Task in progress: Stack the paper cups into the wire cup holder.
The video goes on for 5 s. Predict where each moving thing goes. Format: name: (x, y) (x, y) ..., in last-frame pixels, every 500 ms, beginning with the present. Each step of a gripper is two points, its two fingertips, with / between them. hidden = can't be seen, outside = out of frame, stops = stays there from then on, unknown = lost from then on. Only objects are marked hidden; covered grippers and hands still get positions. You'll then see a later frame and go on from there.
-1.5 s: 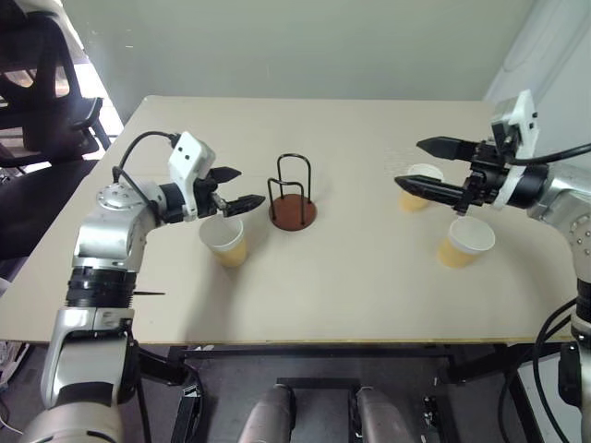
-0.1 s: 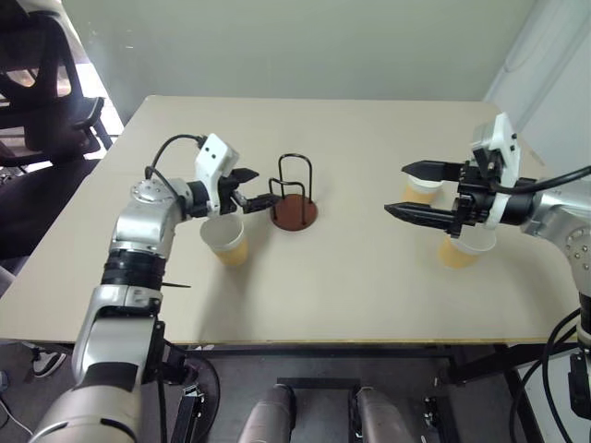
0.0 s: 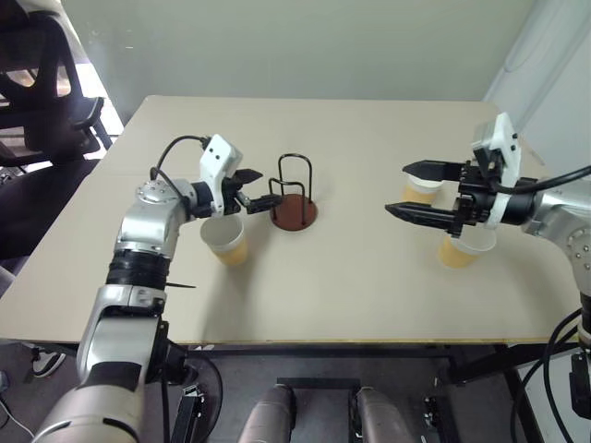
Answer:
wire cup holder with round wooden base: (293, 197) (309, 205) (325, 213) (342, 230) (348, 234) (354, 239) (358, 244) (358, 249) (359, 254) stops
left gripper: (263, 174)/(284, 198) (287, 185)/(301, 202) (311, 196)/(318, 206) (336, 215)/(339, 220) (344, 221)/(346, 226) (353, 228)/(354, 232) (348, 226)/(350, 237) (340, 222)/(343, 244) (332, 218)/(336, 251) (316, 200)/(324, 236) (300, 190)/(308, 225)
right gripper: (403, 169)/(385, 207) (405, 169)/(387, 207) (407, 169)/(389, 207) (409, 169)/(390, 207) (410, 169)/(391, 207) (412, 170)/(392, 208) (416, 170)/(395, 207) (420, 170)/(400, 207) (425, 171)/(404, 206) (431, 169)/(414, 200) (432, 177)/(421, 202)

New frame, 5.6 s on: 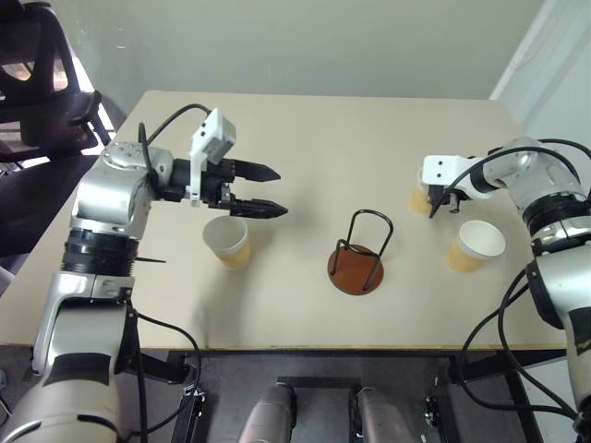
yellow and white paper cup: (429, 189) (416, 185) (397, 182) (381, 186) (377, 207) (362, 234) (355, 248) stops
yellow and white paper cup: (227, 241) (227, 241) (227, 241) (227, 241) (227, 241) (227, 241) (226, 241) (223, 240) (222, 240) (224, 238) (249, 218)
left gripper: (281, 177)/(288, 211) (279, 180)/(286, 213) (277, 184)/(283, 216) (276, 186)/(282, 218) (279, 185)/(284, 217) (273, 182)/(277, 215) (252, 194)/(252, 230) (223, 217)/(217, 257) (216, 231)/(208, 271) (219, 236)/(216, 260) (242, 219)/(244, 226)
right gripper: (434, 187)/(430, 205) (421, 188)/(416, 199) (407, 184)/(400, 197) (395, 187)/(386, 202) (386, 207)/(381, 223) (373, 201)/(373, 230) (373, 188)/(375, 226) (384, 177)/(385, 216) (381, 171)/(384, 213) (384, 168)/(389, 212) (393, 172)/(397, 214)

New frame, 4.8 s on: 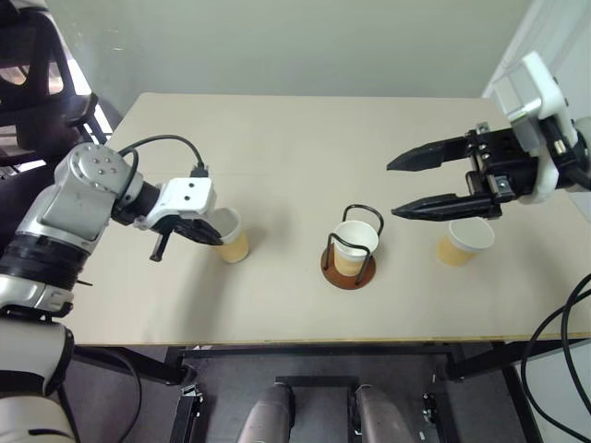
yellow and white paper cup: (355, 248) (357, 248) (358, 248) (365, 248) (368, 248) (368, 248) (366, 249) (363, 251) (362, 252) stops
yellow and white paper cup: (227, 235) (281, 191) (341, 159) (371, 183) (379, 195) (374, 205) (369, 212) (364, 219) (363, 235) (364, 245) (359, 243)
yellow and white paper cup: (466, 242) (469, 242) (472, 242) (478, 243) (480, 244) (480, 244) (480, 244) (480, 244) (480, 244) (480, 244) (474, 242)
left gripper: (222, 237)/(223, 244) (273, 192)/(276, 200) (331, 155)/(333, 166) (361, 183)/(360, 193) (368, 197)/(366, 206) (363, 207)/(361, 216) (358, 214)/(356, 223) (355, 218)/(350, 228) (383, 195)/(363, 226) (356, 148)/(343, 190) (299, 152)/(294, 188)
right gripper: (386, 168)/(391, 211) (403, 179)/(408, 219) (420, 189)/(425, 227) (432, 194)/(439, 231) (441, 196)/(449, 233) (443, 196)/(451, 233) (443, 193)/(452, 230) (441, 191)/(449, 228) (437, 191)/(443, 225) (454, 205)/(453, 236) (470, 226)/(471, 256)

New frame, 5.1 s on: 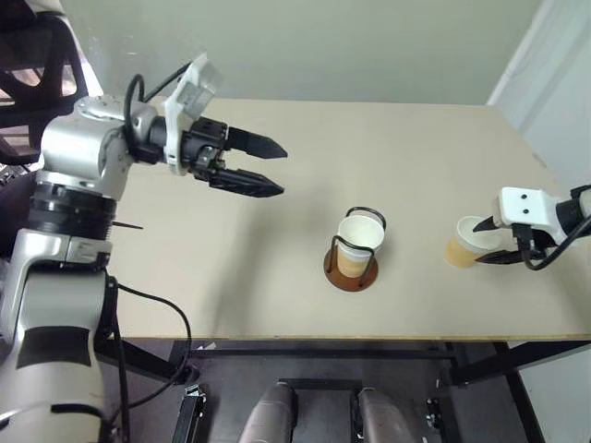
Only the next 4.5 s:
yellow and white paper cup: (473, 242) (463, 237) (450, 214) (419, 178) (391, 188) (377, 206) (366, 223) (354, 239) (353, 237) (353, 234)
left gripper: (288, 155)/(284, 191) (256, 183)/(250, 223) (247, 176)/(243, 216) (248, 157)/(245, 198) (247, 135)/(245, 179) (245, 134)/(244, 178) (243, 132)/(243, 176) (242, 130)/(243, 173) (252, 129)/(265, 160) (266, 134)/(289, 154)
right gripper: (473, 231)/(475, 260) (464, 240)/(459, 252) (457, 217)/(449, 231) (433, 182)/(422, 200) (406, 191)/(396, 210) (388, 211)/(382, 227) (372, 206)/(369, 227) (349, 166)/(350, 200) (411, 134)/(404, 156) (458, 144)/(454, 157)

